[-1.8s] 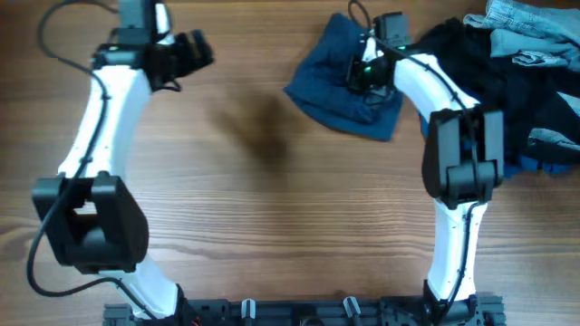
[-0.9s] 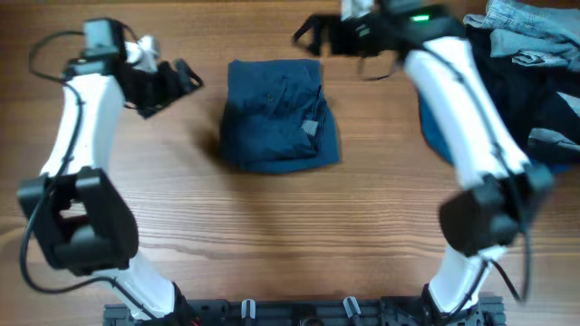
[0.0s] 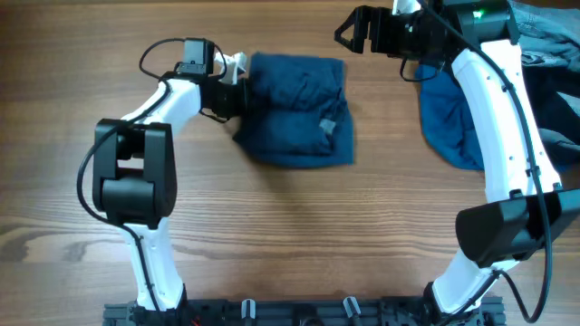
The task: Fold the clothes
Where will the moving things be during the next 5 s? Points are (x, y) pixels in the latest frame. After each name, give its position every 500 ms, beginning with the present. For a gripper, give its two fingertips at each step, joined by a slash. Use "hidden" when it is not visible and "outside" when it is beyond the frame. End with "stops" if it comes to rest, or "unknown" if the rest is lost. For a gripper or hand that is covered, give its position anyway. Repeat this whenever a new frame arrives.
folded navy blue garment: (297, 111) (193, 106) (88, 101) (60, 83) (77, 74) (96, 69) stops
robot's left gripper: (266, 103)/(266, 103) (119, 104)/(119, 103) (60, 129)/(60, 129) (54, 115)/(54, 114) (91, 95)/(91, 95) (87, 110)/(88, 72) (66, 96)/(68, 55) (86, 41)/(117, 21) stops
robot's right gripper: (336, 36)/(375, 42) (341, 38)/(381, 44) (341, 36)/(381, 42) (341, 40)/(381, 46) (341, 36)/(381, 41) (340, 35)/(381, 40) (336, 37)/(376, 40) (388, 48)/(443, 39) (439, 116)/(505, 97) (435, 89)/(503, 73) (408, 155)/(457, 146)

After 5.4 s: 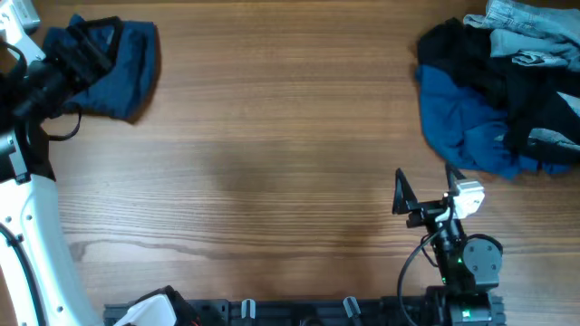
robot's left gripper: (89, 41)/(120, 22) (89, 41)/(120, 22) (100, 54)/(137, 34) (152, 106)/(200, 103) (150, 159)/(195, 162) (160, 174)/(201, 172) stops

